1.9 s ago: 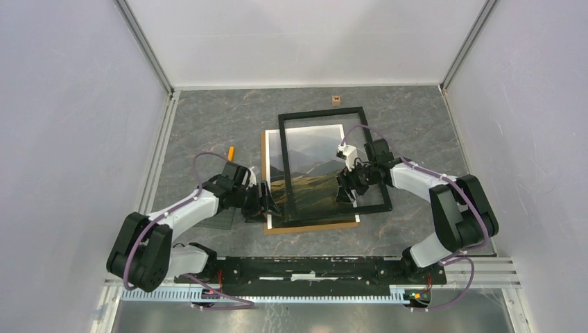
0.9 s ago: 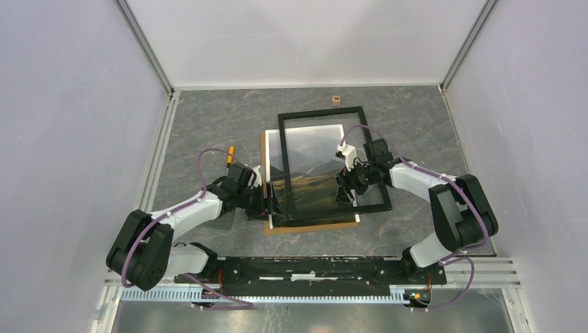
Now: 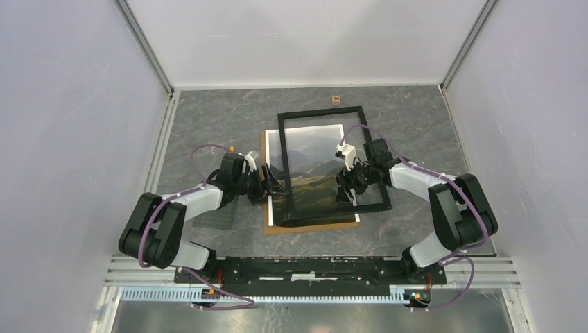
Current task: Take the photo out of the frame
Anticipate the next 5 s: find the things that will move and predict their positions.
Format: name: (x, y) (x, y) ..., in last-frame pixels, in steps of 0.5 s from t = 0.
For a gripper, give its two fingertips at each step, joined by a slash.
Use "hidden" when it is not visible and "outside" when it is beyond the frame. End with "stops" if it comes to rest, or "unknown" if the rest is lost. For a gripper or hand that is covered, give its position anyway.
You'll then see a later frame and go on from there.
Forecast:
landscape photo: (309, 175) (309, 174) (309, 174) (308, 174) (302, 175) (283, 158) (257, 124) (305, 111) (308, 142) (308, 173) (307, 175)
black picture frame: (331, 162) (331, 162) (330, 162) (329, 162) (325, 163) (318, 164) (310, 166) stops
robot's left gripper: (274, 199)/(287, 192) (272, 180)/(278, 176) (274, 172)/(277, 170) (273, 170)/(273, 170) (271, 168)/(271, 168) (256, 156)/(256, 156) (254, 113)/(254, 113) (296, 106)/(296, 106) (282, 136)/(282, 136) (275, 158)/(276, 158) (247, 158)/(266, 150)
robot's right gripper: (336, 200)/(346, 188) (336, 199)/(346, 188) (341, 199)/(350, 188) (366, 172)/(381, 165) (365, 177)/(375, 173) (356, 185)/(364, 181) (348, 193)/(357, 187) (357, 194)/(368, 190) (364, 193)/(376, 189) (362, 191)/(374, 188) (358, 175)/(372, 172)

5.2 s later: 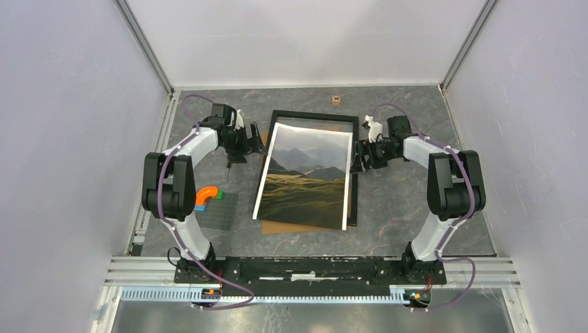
robot's left gripper: (248, 161)/(267, 153) (261, 159)/(279, 152) (261, 157)/(279, 152) (257, 148)/(276, 143) (263, 143)/(281, 137) (261, 144)/(279, 139) (251, 152)/(270, 147) (256, 156)/(274, 150) (261, 144)/(279, 138) (248, 160)/(267, 153) (256, 176)/(272, 172)
robot's right gripper: (351, 171)/(364, 168) (341, 167)/(354, 162) (342, 165)/(354, 159) (348, 154)/(362, 149) (341, 147)/(355, 142) (340, 147)/(353, 140) (334, 151)/(346, 145) (334, 153)/(346, 147) (338, 155)/(351, 149) (340, 160)/(354, 154) (339, 171)/(351, 166)

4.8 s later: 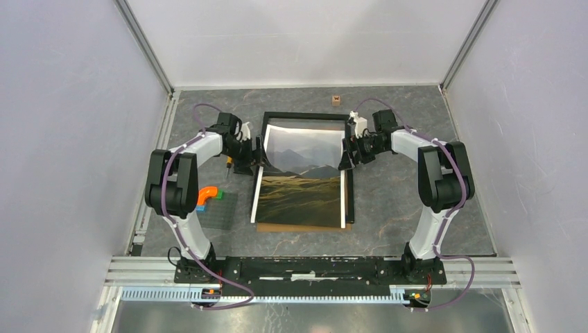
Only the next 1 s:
robot's left gripper: (254, 173)/(271, 168) (256, 183)/(271, 178) (240, 165)/(261, 162)
robot's right gripper: (339, 168)/(351, 163) (339, 176)/(352, 171) (351, 169)/(365, 164)

